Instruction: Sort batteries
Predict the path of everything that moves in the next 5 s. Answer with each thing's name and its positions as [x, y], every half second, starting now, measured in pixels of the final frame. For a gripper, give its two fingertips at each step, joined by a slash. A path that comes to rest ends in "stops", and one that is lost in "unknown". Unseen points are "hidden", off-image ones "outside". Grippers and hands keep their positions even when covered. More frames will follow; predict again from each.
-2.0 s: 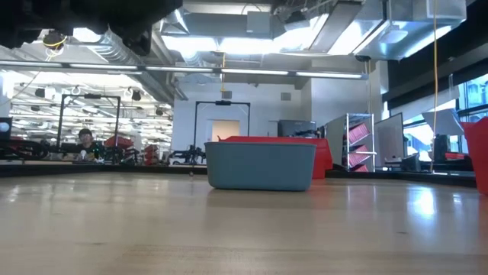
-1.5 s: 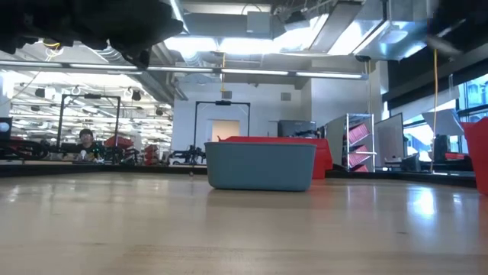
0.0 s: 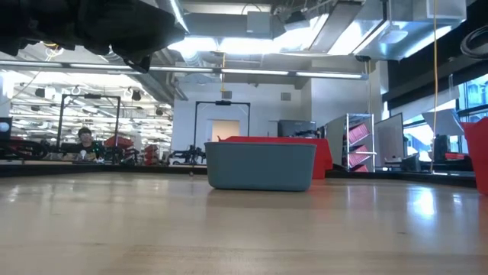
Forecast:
silver battery with dark end: [191, 174] [191, 174] [191, 174] [191, 174] [181, 174] [153, 173] [148, 173] [150, 173] [168, 148] [165, 154] [145, 185]
robot's left gripper: [183, 37]/[175, 27] [186, 124]/[193, 123] [183, 163]/[197, 160] [180, 173]/[192, 174] [173, 181]/[173, 181] [156, 161]/[156, 161] [133, 161]/[140, 168] [147, 172]/[150, 173] [160, 160]/[160, 160] [187, 93]/[187, 92] [123, 158]/[123, 158]
robot's right gripper: outside outside outside outside outside outside outside outside outside/[392, 3] [328, 24]/[335, 33] [254, 8]/[259, 22]

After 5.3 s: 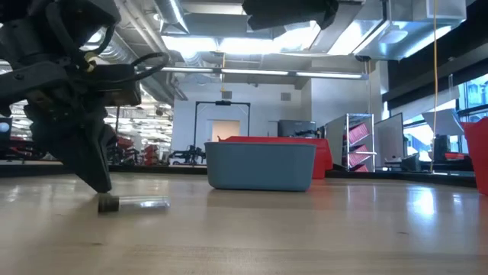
robot's left gripper: [105, 197]/[105, 197] [128, 156]/[119, 152] [129, 157]/[120, 153] [129, 158]/[120, 154] [129, 157]/[120, 154] [129, 158]/[120, 154] [129, 158]/[120, 154] [130, 158]/[121, 154] [129, 158]/[120, 154] [130, 158]/[121, 154] [127, 161]/[118, 158]
robot's right gripper: [247, 10]/[252, 26] [299, 29]/[292, 49] outside/[419, 182] outside outside outside outside outside outside outside [305, 160]/[305, 160]

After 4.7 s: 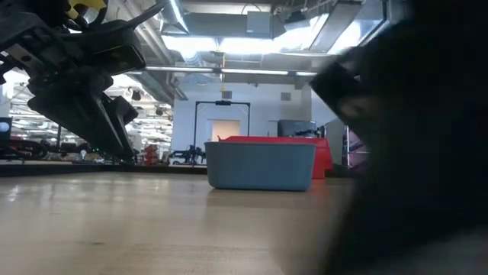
robot's left gripper: [129, 158]/[120, 155] [121, 159]/[111, 155] outside outside outside outside outside outside outside [27, 227]/[25, 227] outside
robot's right gripper: outside [345, 152]/[345, 152] [408, 114]/[408, 114] outside outside outside outside outside outside [404, 243]/[404, 243] outside

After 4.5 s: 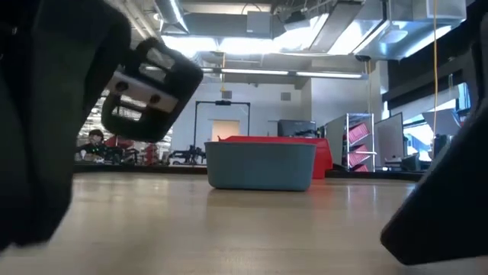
robot's left gripper: [27, 227]/[25, 227] outside outside outside outside outside outside outside outside outside outside
robot's right gripper: [404, 243]/[404, 243] outside outside outside outside outside outside outside outside outside outside

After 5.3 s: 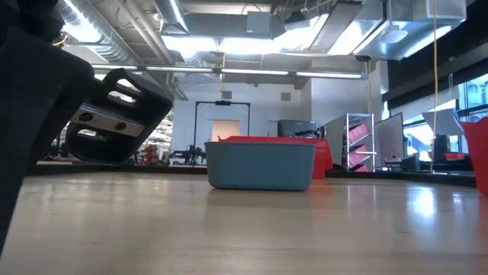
silver battery with dark end: hidden hidden hidden hidden [364, 269] [391, 246] [435, 228] [470, 223] [473, 223] [461, 225] [452, 226]
robot's right gripper: outside outside outside/[412, 178] outside outside outside [430, 129]/[427, 122] [483, 161]/outside [472, 119]/outside [445, 146]/[481, 173] [454, 237]/[483, 245]

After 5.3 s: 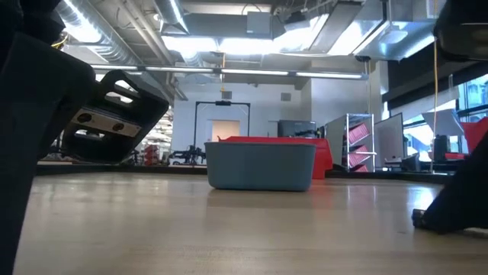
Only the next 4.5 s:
silver battery with dark end: [447, 226] [466, 224] hidden hidden hidden hidden hidden hidden hidden hidden
robot's left gripper: outside outside outside outside outside outside outside outside outside [103, 145]/[103, 145]
robot's right gripper: outside outside [437, 117]/[438, 119] outside outside outside outside outside outside [87, 71]/[121, 105]

